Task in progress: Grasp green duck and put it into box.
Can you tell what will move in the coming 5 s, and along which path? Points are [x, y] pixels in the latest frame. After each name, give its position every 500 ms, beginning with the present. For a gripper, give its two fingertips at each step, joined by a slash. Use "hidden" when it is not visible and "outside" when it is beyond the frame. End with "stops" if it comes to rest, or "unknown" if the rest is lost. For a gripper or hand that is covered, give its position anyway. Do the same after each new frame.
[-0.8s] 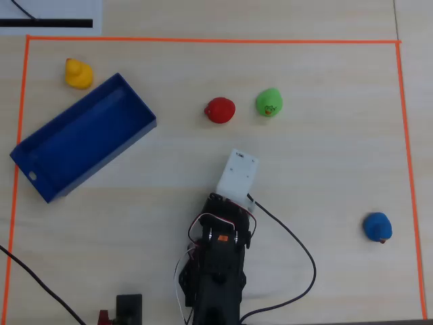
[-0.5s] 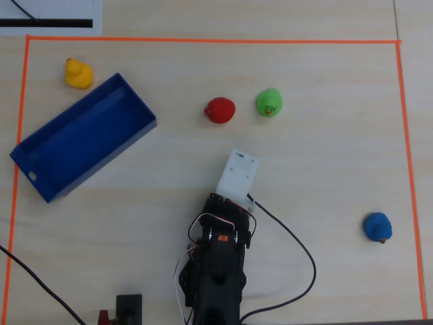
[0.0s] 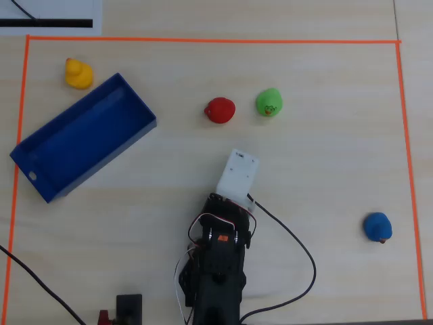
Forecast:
gripper: [224, 202]/[222, 200] [224, 202]/[222, 200] [224, 201]/[221, 200] [225, 202]/[224, 202] [242, 156]/[218, 143] [275, 97]/[251, 82] [289, 102]/[267, 88] [282, 108]/[261, 95] [276, 106]/[271, 102] [157, 111]/[151, 108] [63, 167]/[56, 167]

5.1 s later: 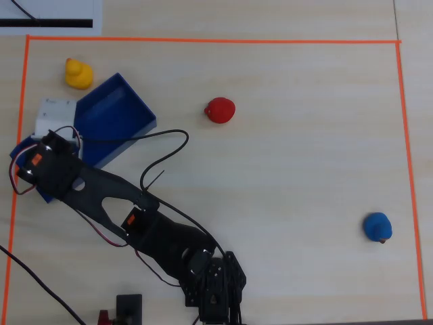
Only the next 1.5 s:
gripper: [63, 167]/[50, 166] [98, 124]/[79, 120] [207, 133]/[207, 133] [212, 185]/[212, 185]

